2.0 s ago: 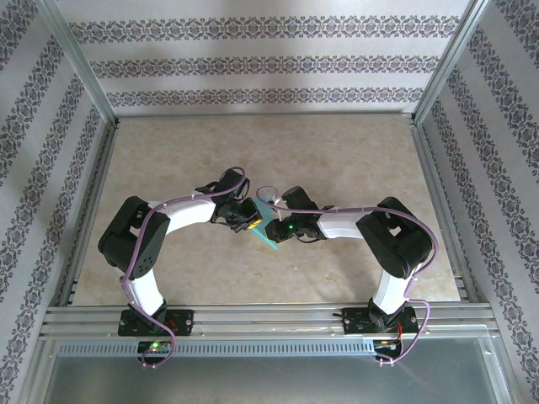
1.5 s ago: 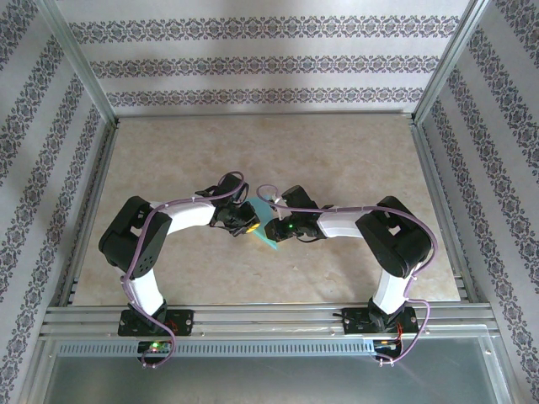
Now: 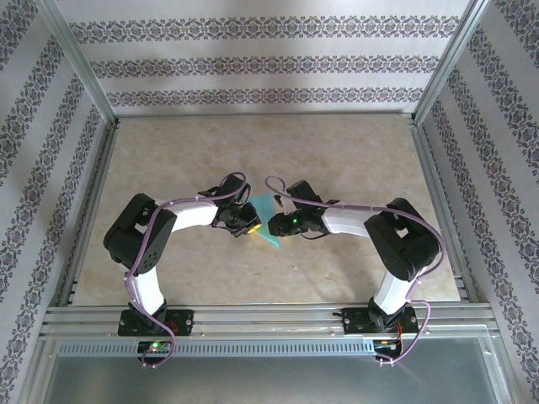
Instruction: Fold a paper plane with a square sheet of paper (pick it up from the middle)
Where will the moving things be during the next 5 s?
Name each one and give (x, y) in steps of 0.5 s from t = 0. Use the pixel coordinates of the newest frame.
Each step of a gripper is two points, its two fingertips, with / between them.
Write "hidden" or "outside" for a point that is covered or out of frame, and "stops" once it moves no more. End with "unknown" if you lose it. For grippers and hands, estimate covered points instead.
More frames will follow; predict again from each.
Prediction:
robot's left gripper: (256, 228)/(258, 227) (258, 227)/(260, 226) (258, 227)/(259, 226) (258, 227)/(259, 226) (258, 226)/(260, 225) (264, 221)/(266, 219) (263, 228)/(265, 227) stops
robot's right gripper: (270, 229)/(275, 229) (271, 223)/(275, 223) (266, 235)/(269, 235) (268, 238)/(271, 238) (269, 239)/(271, 239) (270, 239)/(272, 239) (270, 239)/(272, 239) (270, 239)/(272, 239) (274, 243)/(276, 243) (279, 248)/(281, 248) (271, 239)/(273, 239)

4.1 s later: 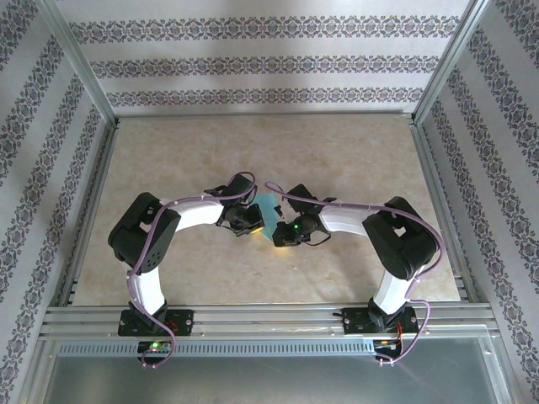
robot's left gripper: (259, 228)/(261, 228) (260, 228)/(261, 228) (260, 228)/(262, 228) (261, 228)/(264, 227) (259, 227)/(262, 226) (239, 212)/(242, 211) (255, 217)/(257, 216) (256, 221)/(257, 221) stops
robot's right gripper: (275, 245)/(277, 245) (279, 246)/(281, 246) (272, 240)/(274, 240) (272, 240)/(274, 240) (272, 240)/(274, 240) (272, 238)/(273, 238) (272, 238)/(273, 238) (271, 238)/(273, 238) (265, 232)/(265, 232) (263, 233)/(263, 233) (281, 250)/(281, 250)

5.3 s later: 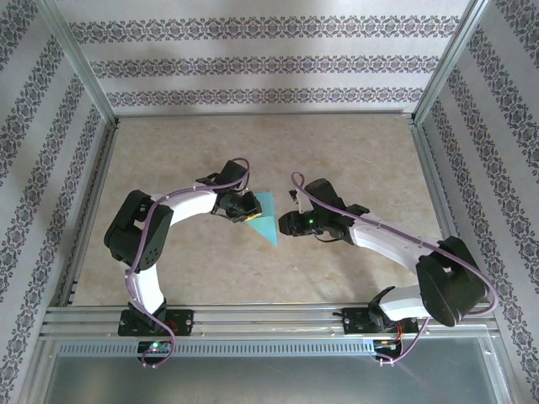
robot's left gripper: (256, 215)/(259, 214) (229, 215)/(240, 206) (229, 221)/(242, 209) (239, 222)/(250, 211) (248, 223)/(255, 216) (254, 220)/(259, 215) (257, 219)/(262, 216) (258, 219)/(260, 218) (255, 217)/(256, 216) stops
robot's right gripper: (280, 226)/(285, 226) (272, 217)/(282, 218) (264, 218)/(269, 219) (267, 215)/(267, 215) (268, 215)/(269, 215) (267, 214)/(270, 215) (275, 207)/(281, 209) (283, 206)/(292, 207) (281, 221)/(293, 215) (266, 235)/(276, 225) (259, 234)/(267, 224)

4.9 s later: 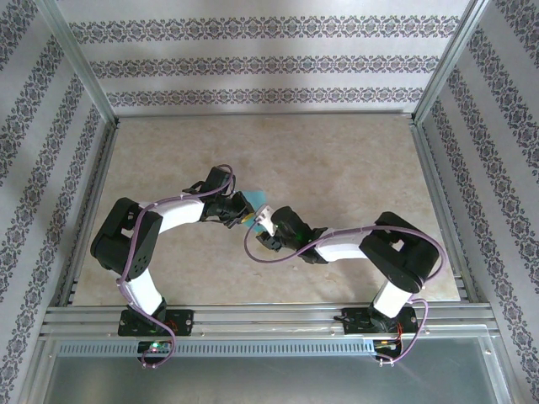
robot's left gripper: (252, 215)/(253, 214) (251, 216)/(253, 215) (249, 219)/(253, 215) (250, 218)/(252, 217) (251, 218)/(252, 217) (251, 218)/(252, 217) (241, 216)/(246, 210) (226, 212)/(232, 206) (239, 221)/(242, 217) (243, 226)/(245, 223) (242, 226)/(245, 223)

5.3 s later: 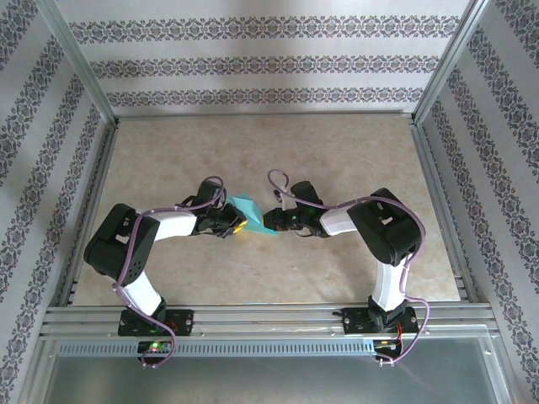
robot's left gripper: (243, 225)/(245, 222) (245, 220)/(251, 214) (246, 220)/(253, 213) (245, 221)/(252, 215) (245, 221)/(251, 216) (245, 222)/(251, 216) (245, 221)/(251, 216) (241, 212)/(248, 207) (244, 216)/(249, 211) (253, 210)/(255, 207) (253, 212)/(255, 210)

